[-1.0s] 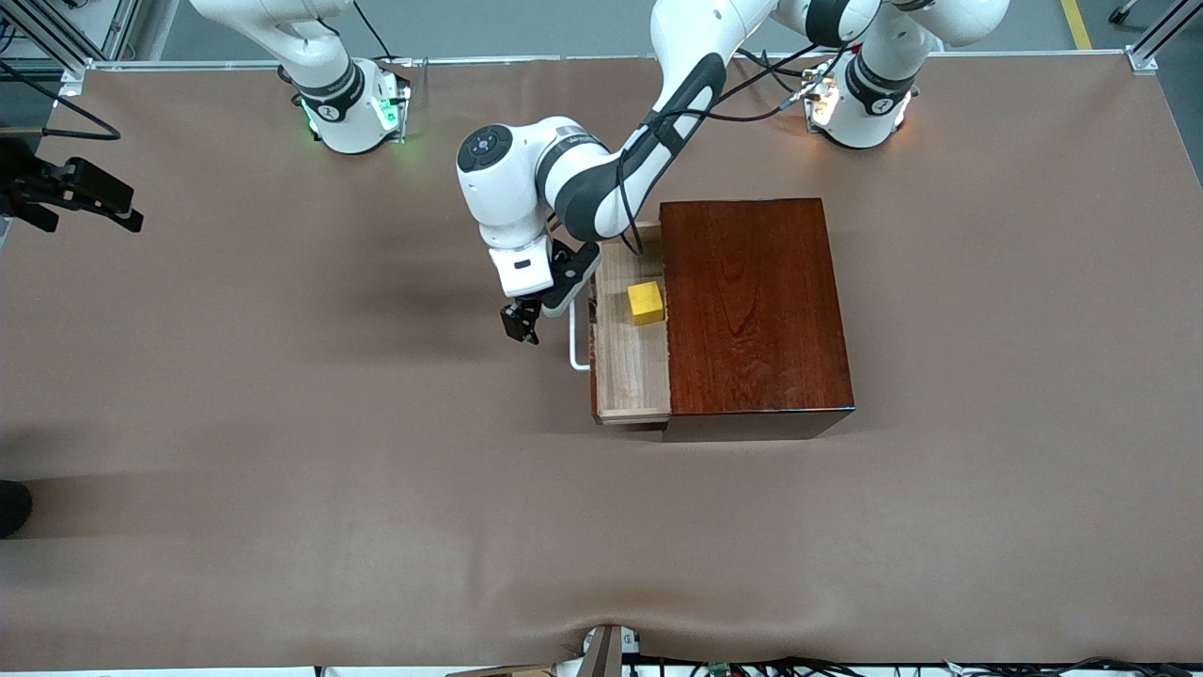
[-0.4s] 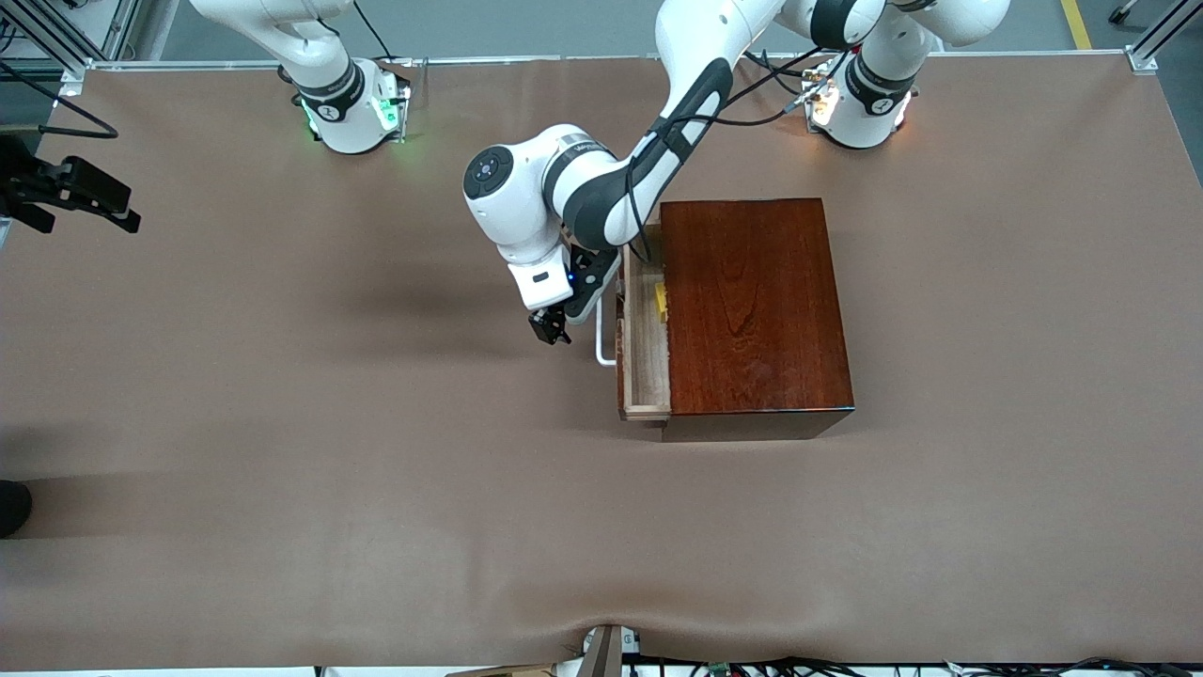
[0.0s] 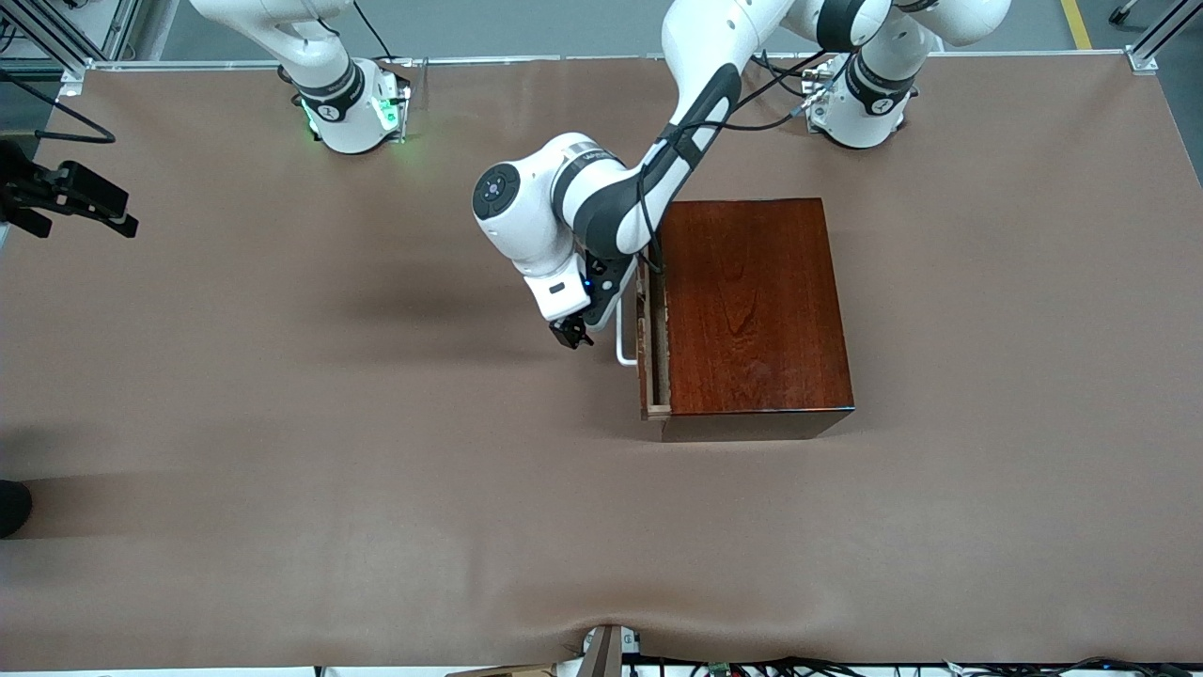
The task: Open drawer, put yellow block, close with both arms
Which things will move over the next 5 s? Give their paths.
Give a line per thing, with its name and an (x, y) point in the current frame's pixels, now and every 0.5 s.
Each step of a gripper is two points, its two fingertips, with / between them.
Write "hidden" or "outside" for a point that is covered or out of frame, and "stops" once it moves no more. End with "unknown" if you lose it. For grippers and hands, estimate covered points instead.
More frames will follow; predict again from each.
robot's left gripper: (588, 341)/(612, 296) (604, 342)/(626, 296) (616, 342)/(636, 295) (609, 344)/(630, 297) (599, 338)/(634, 291) (711, 352)/(760, 303) (854, 349)/(919, 310) (939, 310)/(1014, 289) (958, 285)/(1035, 274) (971, 274)/(1050, 265) (1003, 269)/(1085, 266)

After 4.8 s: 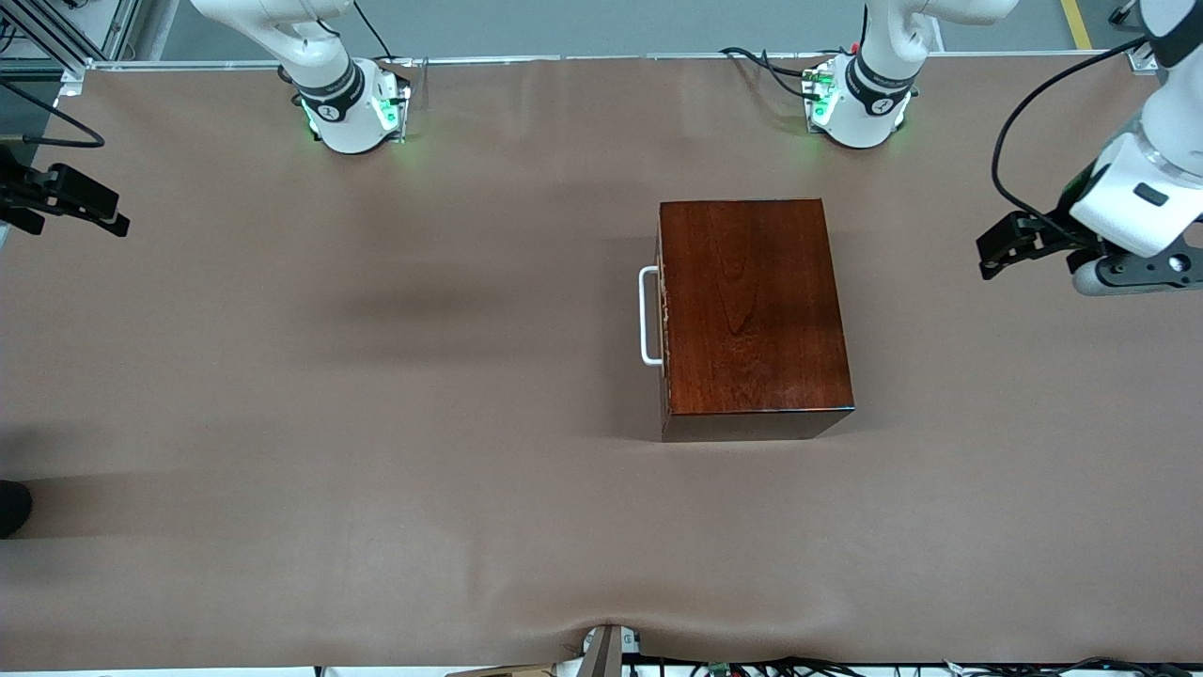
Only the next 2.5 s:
robot's left gripper: (987, 273)/(1067, 268) (1004, 263)/(1087, 263) (992, 260)/(1074, 262) (994, 258)/(1076, 260) (1001, 253)/(1085, 255) (1001, 246)/(1085, 248)

